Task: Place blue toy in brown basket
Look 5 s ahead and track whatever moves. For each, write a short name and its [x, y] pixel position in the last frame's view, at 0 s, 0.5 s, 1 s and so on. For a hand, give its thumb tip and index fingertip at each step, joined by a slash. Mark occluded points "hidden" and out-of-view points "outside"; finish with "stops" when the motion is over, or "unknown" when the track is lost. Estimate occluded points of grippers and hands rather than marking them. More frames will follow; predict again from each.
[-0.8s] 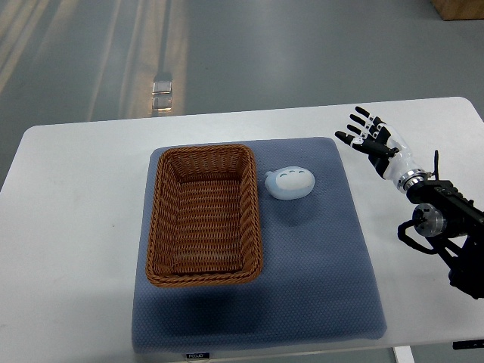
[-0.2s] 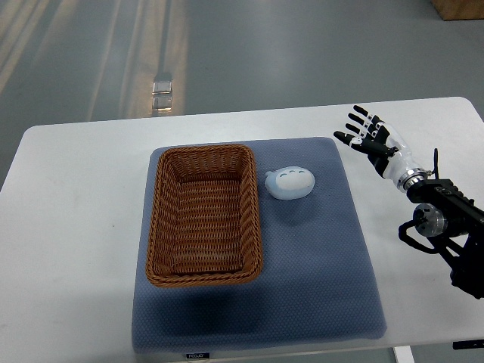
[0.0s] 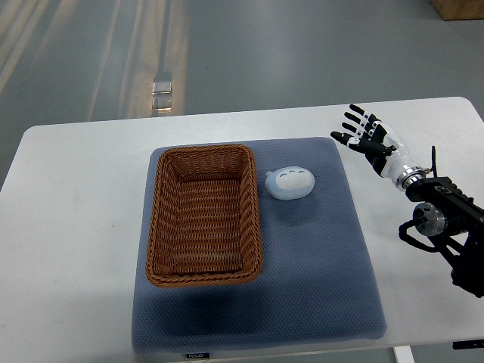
light blue plush toy: [290, 183] [290, 183] [290, 183] [291, 184] [292, 186] [293, 187] [285, 154] [228, 158] [208, 175] [201, 193] [203, 194]
white and black five-fingered robot hand: [332, 134]/[351, 106] [317, 145]/[327, 102] [301, 161]/[293, 112] [299, 174]/[287, 133] [298, 187]/[281, 155] [296, 200]/[275, 176] [285, 161]/[270, 141] [229, 167]/[210, 149] [220, 161]/[197, 129] [225, 148]/[200, 97] [274, 119]/[278, 72]

